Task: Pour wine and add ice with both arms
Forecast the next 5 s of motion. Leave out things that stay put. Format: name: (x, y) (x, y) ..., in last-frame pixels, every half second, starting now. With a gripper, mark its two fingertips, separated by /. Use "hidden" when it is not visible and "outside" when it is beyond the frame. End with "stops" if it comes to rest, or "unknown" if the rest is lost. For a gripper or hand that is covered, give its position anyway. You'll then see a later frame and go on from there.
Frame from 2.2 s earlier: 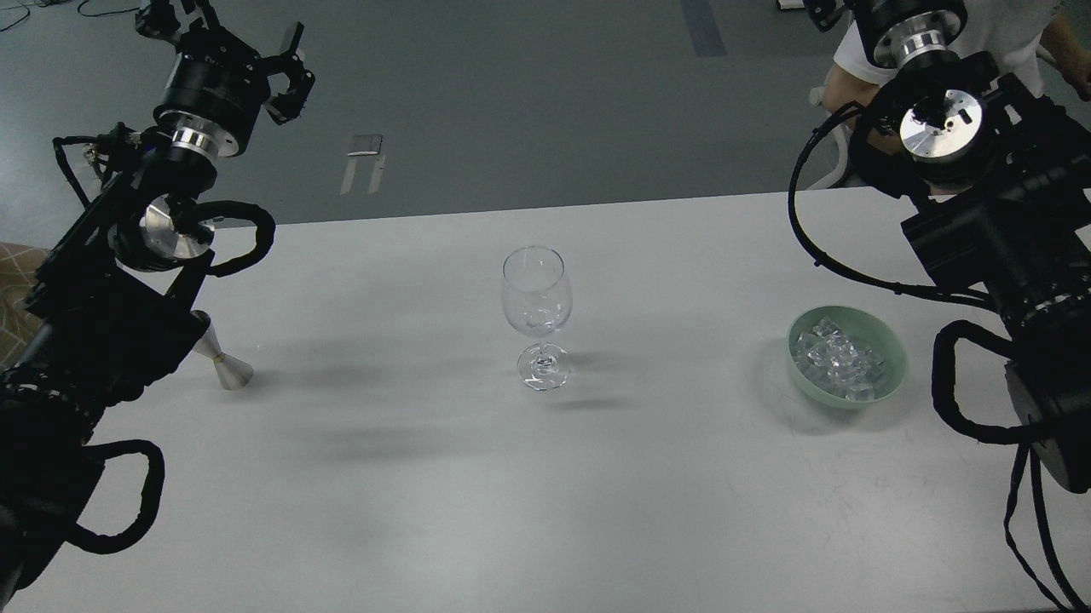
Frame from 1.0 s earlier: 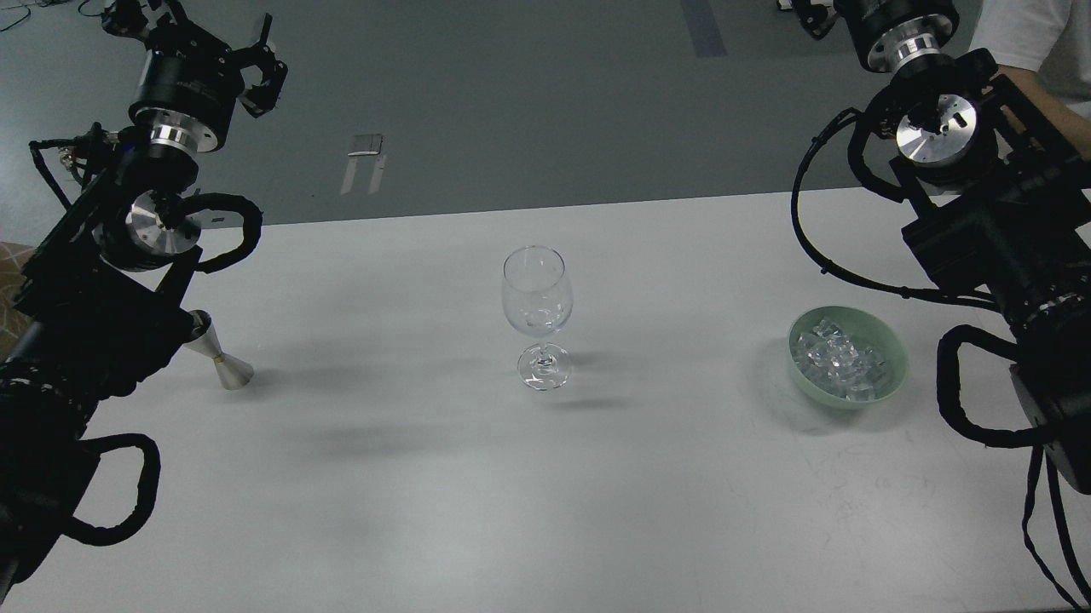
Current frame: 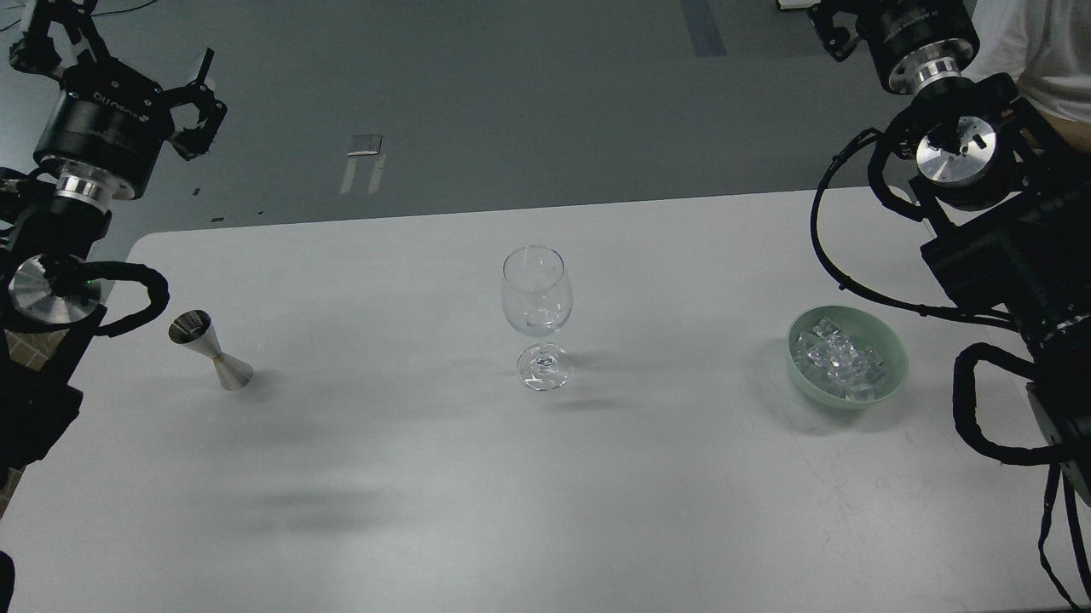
robot's left gripper: outside/(202, 45) (15, 130)/(129, 178) (50, 354)/(153, 382) (103, 375)/(196, 397) (133, 373)/(222, 387) (178, 354)/(262, 374) (200, 345)/(260, 359) (185, 340)/(239, 347) (173, 352)/(231, 356) (189, 359)/(243, 362) (190, 353)/(239, 355)
robot's right gripper: outside outside outside outside outside outside outside outside/(827, 5) outside/(828, 6) outside/(828, 17) outside/(828, 18)

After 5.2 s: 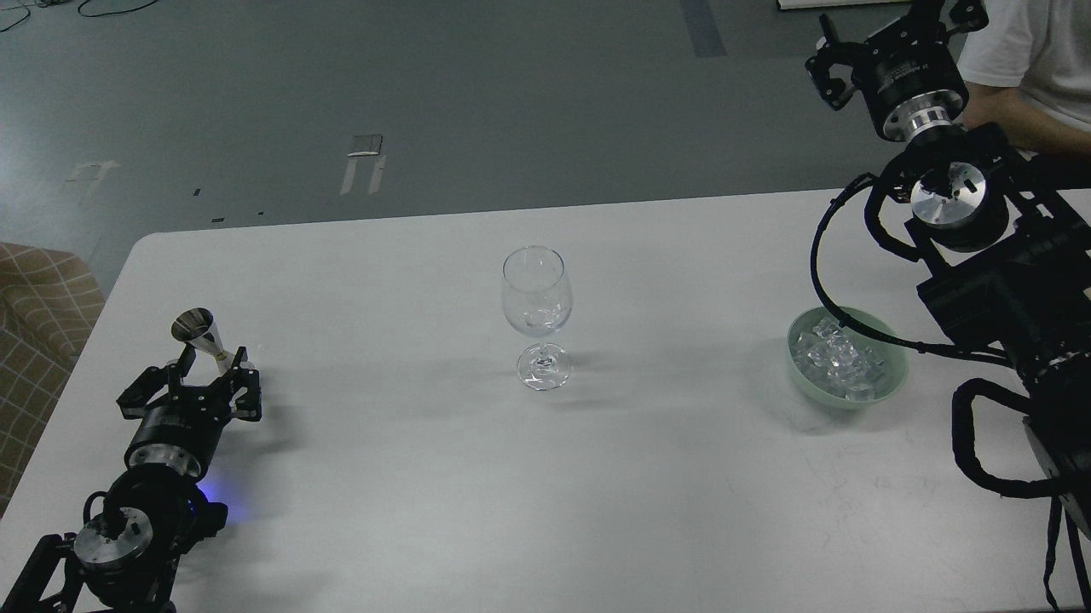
steel jigger: (215, 347) (215, 347) (215, 347) (214, 343) (213, 338) (211, 318) (211, 289) (237, 259) (304, 219) (363, 213) (413, 223)
robot's left gripper: (191, 348)/(239, 350) (192, 342)/(240, 344) (193, 336)/(240, 338) (202, 329)/(238, 330) (206, 315)/(228, 316) (207, 312)/(227, 313) (208, 278)/(226, 279) (236, 245)/(254, 248) (316, 197)/(332, 203) (396, 181)/(409, 190) (443, 192)/(454, 203)
robot's right gripper: outside/(828, 19) outside/(832, 20) outside/(833, 20) outside/(834, 19) outside/(837, 19) outside/(838, 23) outside/(843, 23) outside/(854, 28) outside/(856, 30) outside/(869, 31) outside/(874, 34)

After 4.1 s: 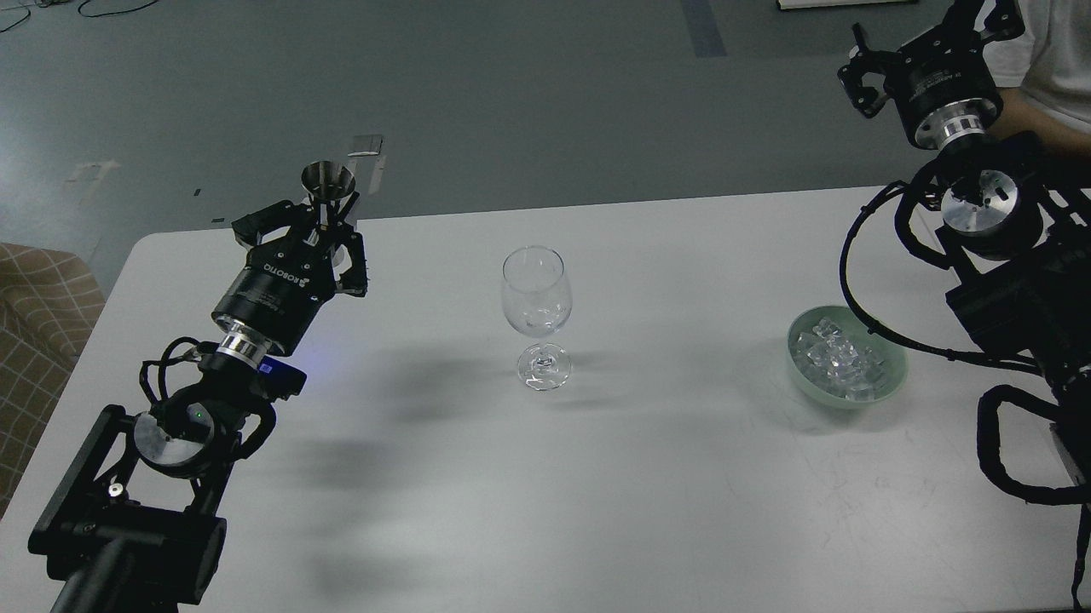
steel jigger: (327, 206) (377, 216) (425, 226) (440, 226) (458, 223) (484, 238) (474, 239) (473, 235) (476, 240) (477, 237) (482, 228)
robot's left gripper: (339, 186)/(354, 193) (418, 185)/(430, 195) (441, 195)/(452, 206) (471, 210)/(481, 222) (472, 198)/(480, 211) (497, 217)/(503, 230) (480, 215)/(485, 228) (481, 208)/(486, 222) (484, 210)/(487, 224) (486, 208)/(486, 221) (482, 197)/(482, 206)
robot's right gripper: outside/(862, 28) outside/(870, 30) outside/(874, 35) outside/(873, 40) outside/(879, 43) outside/(882, 45) outside/(884, 47) outside/(891, 46) outside/(896, 48) outside/(901, 55) (991, 5)/(901, 59)

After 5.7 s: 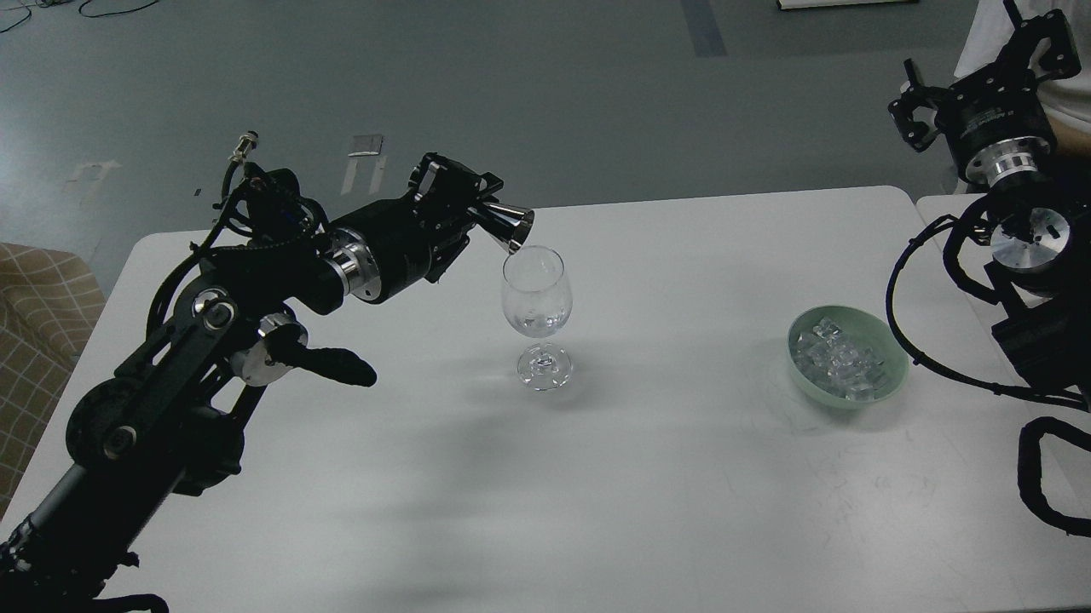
steel jigger: (489, 215) (397, 183) (288, 174) (212, 236) (135, 298) (127, 325) (157, 318) (162, 330) (167, 344) (171, 346) (176, 352)
robot's left gripper: (494, 184)/(493, 189) (448, 128)/(449, 136) (272, 142)/(280, 149) (155, 265)/(164, 268) (103, 304)/(113, 305) (143, 316)/(150, 316) (156, 302)/(164, 302) (171, 314)/(179, 314) (172, 333)/(180, 332) (172, 335)/(181, 335) (179, 344)/(194, 343)
robot's right gripper: (1006, 10)/(915, 65) (1019, 4)/(926, 59) (1017, 5)/(924, 60) (1029, 12)/(936, 68) (1058, 0)/(960, 60) (1045, 12)/(950, 70) (1032, 23)/(939, 80) (1030, 17)/(936, 74) (1016, 18)/(923, 75) (1010, 19)/(918, 76) (1009, 26)/(919, 82)

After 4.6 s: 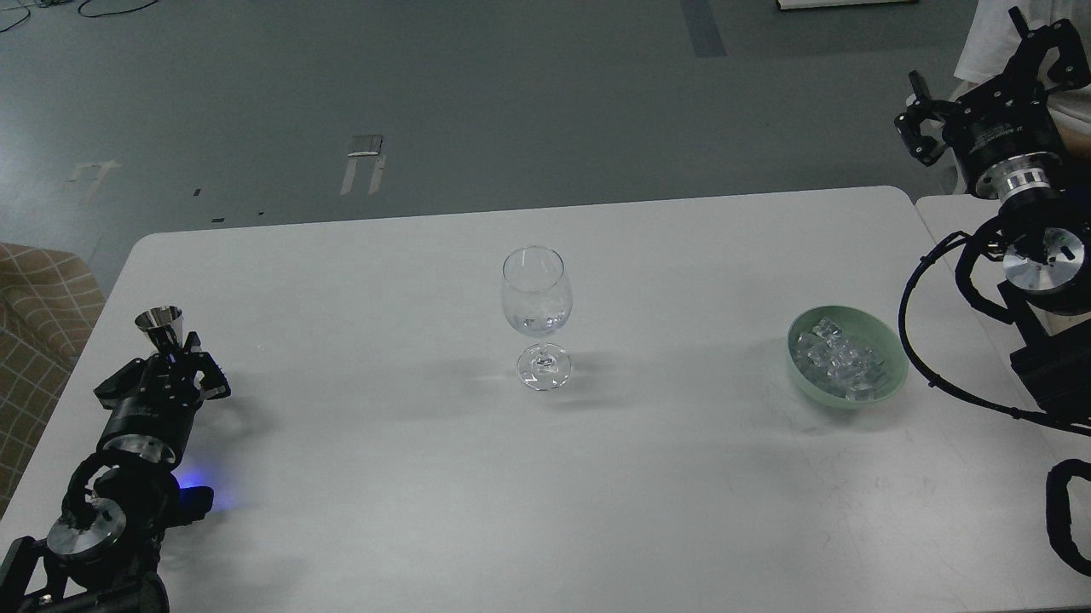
steel jigger: (174, 347) (178, 353) (181, 359) (184, 368) stops
robot's left gripper: (179, 338)/(187, 337) (180, 348)/(197, 346) (179, 348)/(199, 346) (173, 349)/(204, 346) (153, 357)/(226, 351) (134, 370)/(214, 365) (55, 415)/(147, 409) outside/(87, 257) (109, 68)/(192, 145) (165, 88)/(232, 165) (149, 89)/(217, 165)
robot's right gripper: (1009, 19)/(918, 76) (1010, 26)/(919, 82) (1015, 24)/(924, 80) (1016, 27)/(925, 83) (1014, 29)/(923, 85) (1014, 38)/(924, 93) (1038, 48)/(944, 101) outside/(994, 68) outside/(996, 50) (904, 27)/(960, 44) (822, 120)/(889, 97)

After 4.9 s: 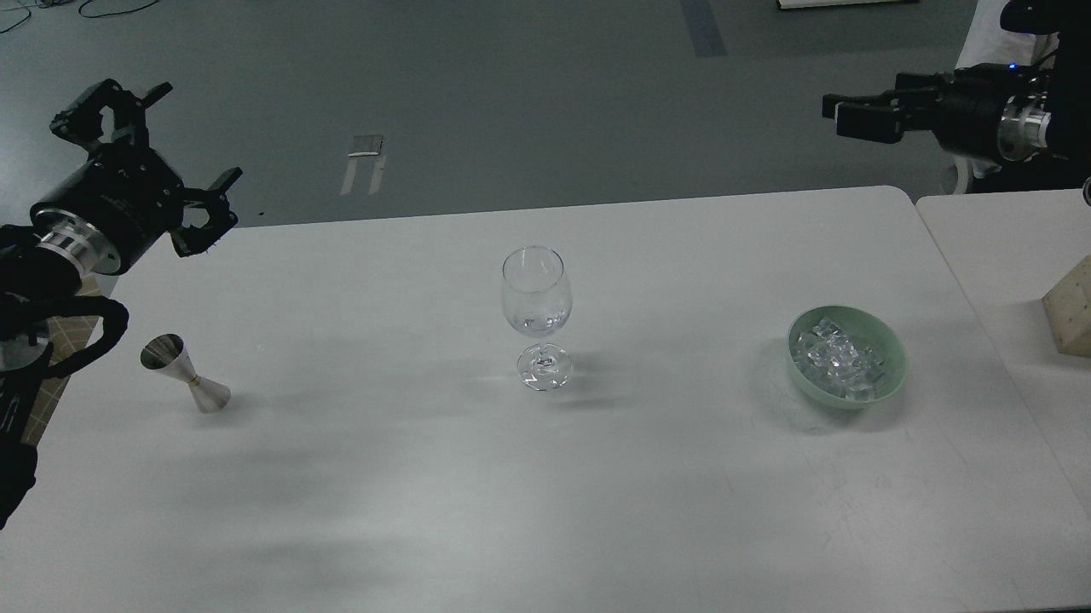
robot's left gripper: (162, 89)/(229, 166) (90, 57)/(177, 118) (95, 31)/(185, 88) (123, 31)/(210, 88) (127, 38)/(214, 94) (138, 46)/(223, 101) (143, 55)/(227, 109) (144, 69)/(226, 122) (141, 69)/(224, 122) (137, 77)/(220, 129) (133, 77)/(216, 129)
robot's right gripper: (825, 115)/(892, 93) (825, 157)/(890, 134) (795, 243)/(853, 216) (819, 295)/(874, 269) (848, 330)/(905, 299) (845, 353)/(904, 324) (830, 356)/(888, 331) (811, 369)/(861, 349) (827, 372)/(857, 360) (834, 377)/(852, 370) (825, 373)/(849, 364)

